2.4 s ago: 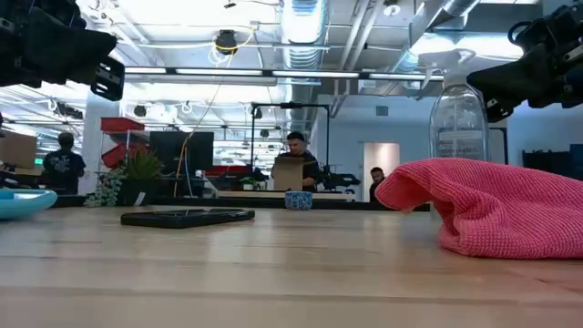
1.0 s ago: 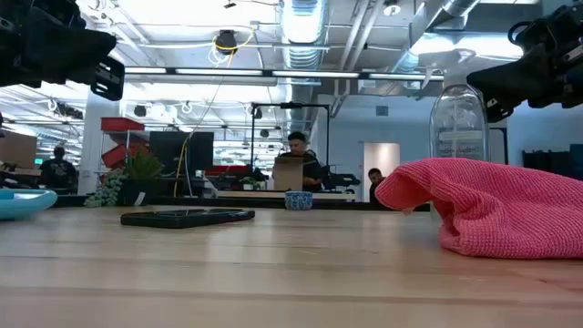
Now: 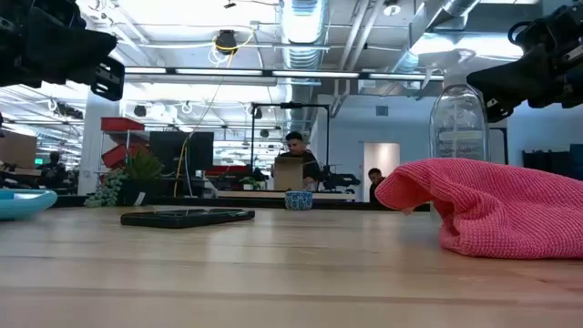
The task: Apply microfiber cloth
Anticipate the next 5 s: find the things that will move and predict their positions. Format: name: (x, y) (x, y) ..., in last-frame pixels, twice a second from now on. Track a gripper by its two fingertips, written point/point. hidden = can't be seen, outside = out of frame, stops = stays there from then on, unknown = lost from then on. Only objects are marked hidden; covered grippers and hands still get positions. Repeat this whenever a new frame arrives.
left gripper: (116, 39)/(113, 45) (116, 39)/(113, 44) (117, 39)/(114, 45) (131, 49)/(128, 55) (144, 58)/(142, 64) stops
right gripper: (467, 77)/(470, 83) (467, 77)/(470, 83) (474, 39)/(477, 46) (471, 4)/(471, 17) (452, 40)/(461, 49) outside outside outside outside outside outside

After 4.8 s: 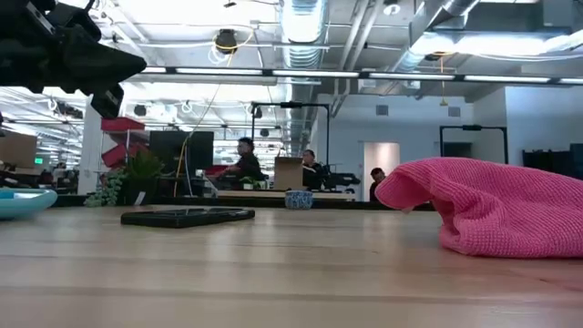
pink microfiber cloth: (499, 207) (499, 207) (487, 211) (363, 111) (376, 206) (377, 206) (381, 207) (388, 210) (398, 216) (365, 219) (359, 219)
left gripper: (145, 61)/(143, 67) (145, 61)/(143, 67) (146, 63)/(144, 68) (147, 64)/(145, 69) (147, 64)/(145, 69) (147, 64)/(145, 69) (147, 64)/(145, 70) (148, 67)/(146, 73) (149, 78)/(148, 83) stops
right gripper: outside (416, 138)/(384, 115) (425, 181)/(408, 169) (349, 89)/(353, 84) (341, 226)/(349, 210) (363, 177)/(368, 173) (384, 182)/(388, 177) (406, 184)/(410, 179) (414, 175)/(418, 169) (358, 172)/(357, 158) (355, 205)/(352, 195)

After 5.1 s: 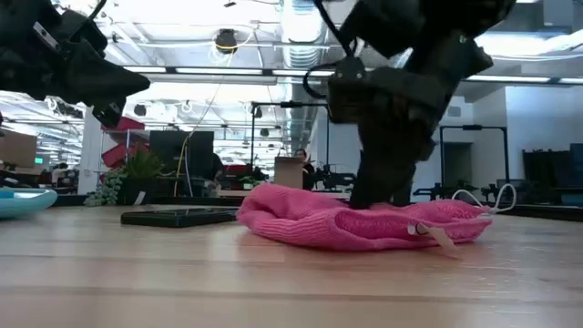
pink microfiber cloth: (359, 219) (353, 202) (363, 203) (372, 203) (376, 205) (376, 208) (377, 211) (372, 213) (363, 213) (353, 214) (352, 214)
left gripper: (149, 81)/(148, 87) (149, 81)/(148, 87) (149, 81)/(148, 87) (149, 82)/(148, 87) (150, 84)/(148, 89) (150, 87)/(148, 93) (150, 91)/(148, 96) (155, 101)/(154, 104) (162, 115)/(164, 115) (170, 129)/(173, 125) (160, 178)/(173, 170)
right gripper: (357, 213)/(354, 205) (342, 149)/(338, 143) (366, 174)/(362, 167) (391, 198)/(386, 192) (398, 206)/(394, 200) (394, 204)/(393, 198) (390, 202)/(391, 197) (376, 200)/(377, 194) (355, 197)/(355, 191) (335, 195)/(332, 187) (316, 177)/(314, 170)

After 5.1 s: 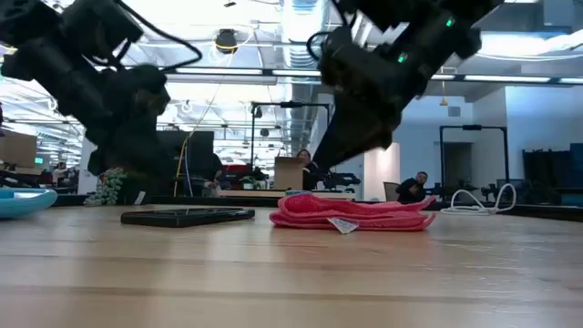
pink microfiber cloth: (352, 214) (352, 214) (352, 214) (352, 214) (352, 214) (352, 214) (352, 214) (352, 214) (352, 214) (347, 214) (336, 212)
clear spray bottle: hidden hidden hidden hidden hidden hidden hidden (554, 123) (541, 124) stops
left gripper: (157, 190)/(173, 180) (153, 194)/(170, 185) (163, 181)/(179, 171) (167, 181)/(181, 171) (171, 176)/(183, 166) (173, 174)/(185, 164) (192, 166)/(202, 153) (231, 117)/(233, 115) (280, 116)/(281, 124) (290, 182)/(298, 175) (268, 111)/(274, 104)
right gripper: (312, 173)/(311, 166) (322, 138)/(316, 121) outside outside outside outside outside outside outside outside outside

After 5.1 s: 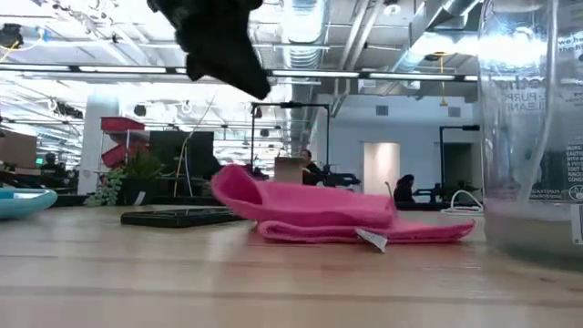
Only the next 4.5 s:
pink microfiber cloth: (333, 211) (333, 211) (333, 211) (333, 211) (336, 213) (338, 212) (336, 212) (334, 212) (336, 197) (346, 184)
left gripper: (264, 97)/(270, 89) (241, 137)/(244, 130) (298, 175)/(310, 169) (327, 191)/(340, 183) (345, 228)/(351, 217) (337, 222)/(345, 214) (339, 215)/(347, 208) (341, 215)/(349, 208) (364, 160)/(372, 153) (393, 123)/(400, 116)
right gripper: outside (448, 93)/(445, 87) (458, 108)/(454, 103) (458, 108)/(455, 102) (465, 103)/(461, 97) stops

